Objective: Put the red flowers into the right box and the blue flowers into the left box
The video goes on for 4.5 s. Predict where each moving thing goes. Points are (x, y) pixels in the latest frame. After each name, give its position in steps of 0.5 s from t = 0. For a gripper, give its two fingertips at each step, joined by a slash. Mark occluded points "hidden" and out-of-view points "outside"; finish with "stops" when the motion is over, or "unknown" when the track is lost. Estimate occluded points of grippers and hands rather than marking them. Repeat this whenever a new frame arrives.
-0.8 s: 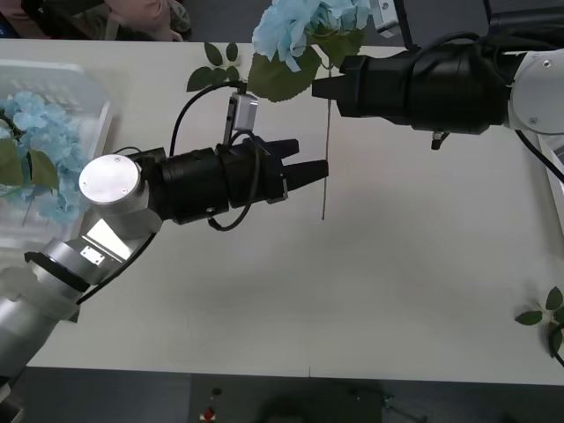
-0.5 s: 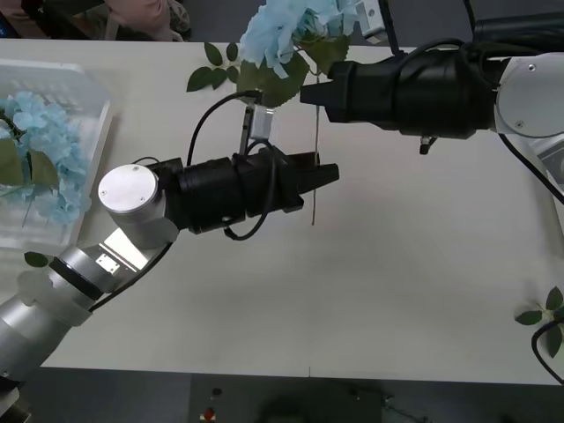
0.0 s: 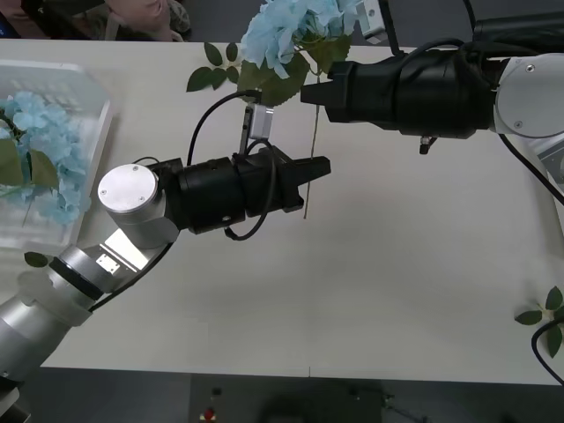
blue flower with stem: (298, 56) (228, 44) (86, 86) (34, 140) (30, 164) (27, 167) (26, 167) (26, 167) hidden (26, 167)
robot's left gripper: (329, 163)/(329, 163) (268, 151)/(268, 151) (34, 190)/(33, 190) outside outside outside (1, 131)/(1, 97) (200, 148)/(190, 109) (257, 228)/(240, 179) (238, 207)/(231, 155)
robot's right gripper: (303, 91)/(303, 91) (294, 92)/(318, 90) (319, 123)/(340, 103) (377, 180)/(377, 146) (370, 176)/(367, 138) (347, 185)/(344, 146) (347, 185)/(344, 146) (348, 190)/(345, 144) stops

